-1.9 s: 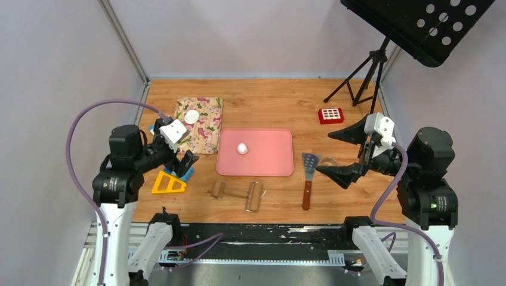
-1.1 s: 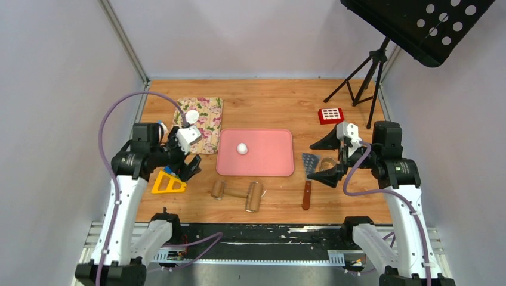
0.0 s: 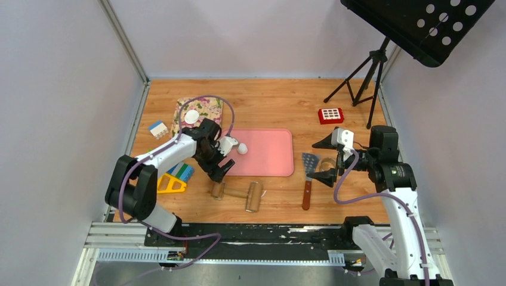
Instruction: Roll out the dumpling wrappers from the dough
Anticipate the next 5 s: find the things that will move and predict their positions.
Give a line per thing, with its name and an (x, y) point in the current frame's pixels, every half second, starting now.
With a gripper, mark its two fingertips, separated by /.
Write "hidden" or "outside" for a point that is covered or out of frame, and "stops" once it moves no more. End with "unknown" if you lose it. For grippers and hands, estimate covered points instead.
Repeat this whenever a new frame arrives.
wooden double-ended roller: (238, 194) (237, 194) (231, 196) (221, 198) (222, 189) (233, 167) (249, 171) (255, 166) (262, 161) (269, 156) (289, 129)
robot's left gripper: (209, 168)/(221, 182) (212, 173)/(222, 184) (214, 176)/(219, 183) (214, 179)/(214, 180) (214, 171)/(216, 174) (225, 153)/(227, 157) (242, 159)/(242, 164) (250, 158)/(250, 163) (254, 153)/(255, 158) (253, 135)/(257, 158) (239, 101)/(247, 129)
robot's right gripper: (306, 174)/(311, 146) (307, 173)/(312, 146) (306, 172)/(312, 145) (306, 172)/(312, 145) (300, 169)/(301, 144) (280, 170)/(277, 146) (260, 162)/(257, 139) (255, 168)/(248, 151) (252, 171)/(249, 156) (253, 163)/(252, 158) (295, 95)/(297, 92)

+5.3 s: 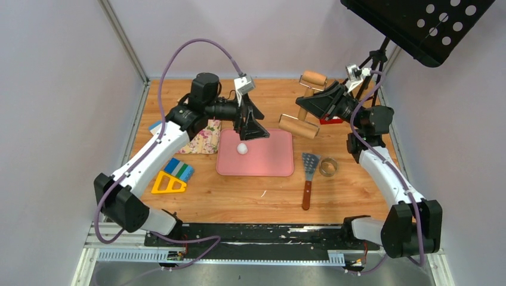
wooden double-ended roller: (304, 107) (308, 109) (305, 111) (301, 117) (292, 127) (282, 137) (277, 140) (273, 144) (270, 148) stops
robot's left gripper: (265, 118)/(270, 135) (287, 125)/(284, 141) (295, 132)/(293, 143) (289, 135)/(289, 141) (266, 148)/(265, 155) (267, 153)/(266, 160) (263, 153)/(263, 160) (258, 155)/(257, 162) (255, 155)/(254, 163) (254, 153)/(254, 160) (251, 158)/(251, 165)
robot's right gripper: (297, 99)/(297, 97) (302, 102)/(300, 99) (298, 102)/(297, 100) (294, 112)/(293, 98) (292, 134)/(294, 111) (287, 124)/(284, 111) (275, 141)/(274, 125) (277, 143)/(277, 131) (273, 150)/(273, 143) (273, 150)/(274, 142) (269, 151)/(270, 144)

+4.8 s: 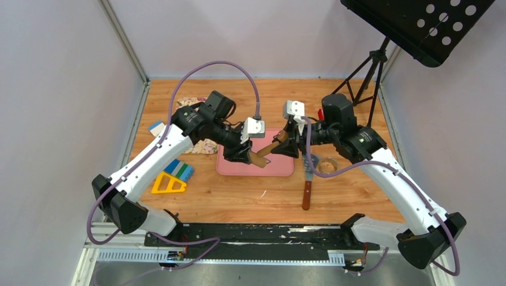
wooden double-ended roller: (267, 149) (268, 149) (267, 149) (266, 148) (266, 146) (266, 144) (267, 142) (266, 139) (262, 133) (260, 127) (258, 127)
robot's left gripper: (252, 156)/(252, 163) (252, 155)/(252, 162) (249, 149)/(250, 157) (248, 149)/(249, 157) (249, 150)/(250, 158) (252, 153)/(252, 161) (252, 149)/(253, 156) (253, 149)/(254, 157) (225, 112)/(238, 130) (221, 124)/(233, 133) (225, 123)/(233, 130)
robot's right gripper: (270, 151)/(271, 144) (271, 150)/(271, 143) (273, 156)/(272, 146) (271, 151)/(271, 143) (270, 148)/(270, 140) (267, 145)/(267, 137) (268, 139)/(269, 131) (269, 145)/(269, 137) (263, 128)/(265, 121) (261, 119)/(264, 114) (262, 118)/(266, 113)

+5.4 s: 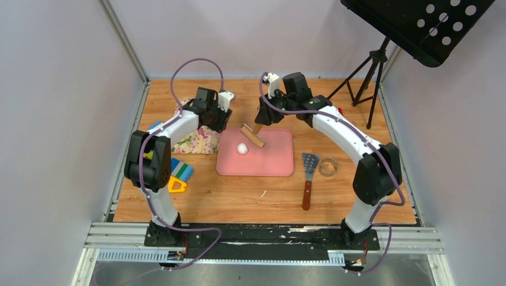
wooden double-ended roller: (257, 128) (253, 131) (249, 134) (249, 134) (244, 138) (249, 134) (252, 132) (243, 120) (232, 136) (231, 144) (243, 140)
white dough ball: (242, 149) (242, 149) (242, 149) (242, 149) (241, 150) (244, 146) (236, 150) (225, 154) (227, 153) (230, 149) (259, 139)
robot's left gripper: (219, 124)/(225, 128) (224, 124)/(230, 128) (226, 125)/(230, 127) (231, 131)/(233, 132) stops
robot's right gripper: (255, 121)/(260, 118) (247, 122)/(251, 120) (247, 126)/(252, 125) (248, 125)/(253, 124) (242, 130)/(247, 127) (245, 128)/(250, 125) (249, 133)/(253, 128) (238, 119)/(241, 113) (225, 141)/(228, 137) (227, 136)/(232, 135) (252, 131)/(257, 130)

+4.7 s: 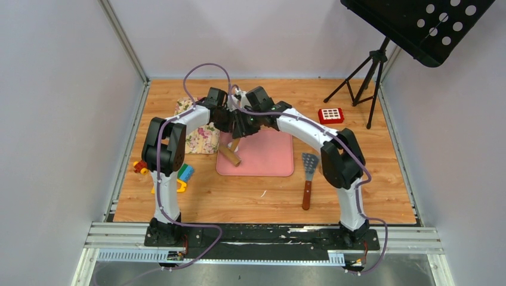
wooden double-ended roller: (234, 145) (250, 136) (295, 108) (289, 126) (285, 133) (284, 132) (279, 146) (269, 163) (261, 153) (255, 145) (261, 139)
white dough ball: (232, 146) (278, 134) (279, 140) (278, 145) (272, 153) (266, 162) (263, 167) (261, 164) hidden hidden hidden
robot's right gripper: (235, 136)/(240, 134) (252, 130)/(256, 127) (290, 103)/(296, 101) (287, 124)/(293, 121) (275, 132)/(280, 130) (272, 124)/(277, 120) (278, 152)/(277, 145) (267, 164)/(265, 157) (260, 161)/(259, 154) (260, 129)/(262, 123) (277, 119)/(282, 117)

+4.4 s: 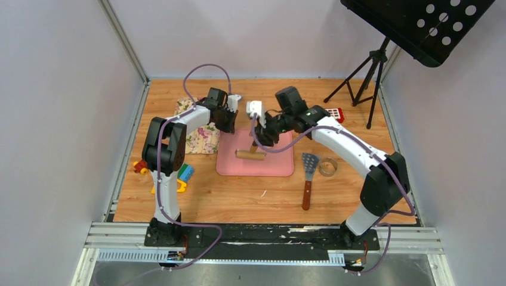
wooden double-ended roller: (254, 146) (259, 141) (265, 135) (270, 130) (271, 128) (269, 126) (268, 126) (267, 127) (266, 129) (265, 132) (270, 123)
robot's right gripper: (254, 143)/(254, 137) (278, 113)/(282, 110) (271, 123)/(275, 120) (266, 126)/(271, 123) (270, 117)/(274, 113) (267, 115)/(272, 113) (267, 119)/(272, 118) (265, 122)/(270, 121) (266, 121)/(271, 120) (267, 122)/(272, 121) (262, 129)/(266, 128)

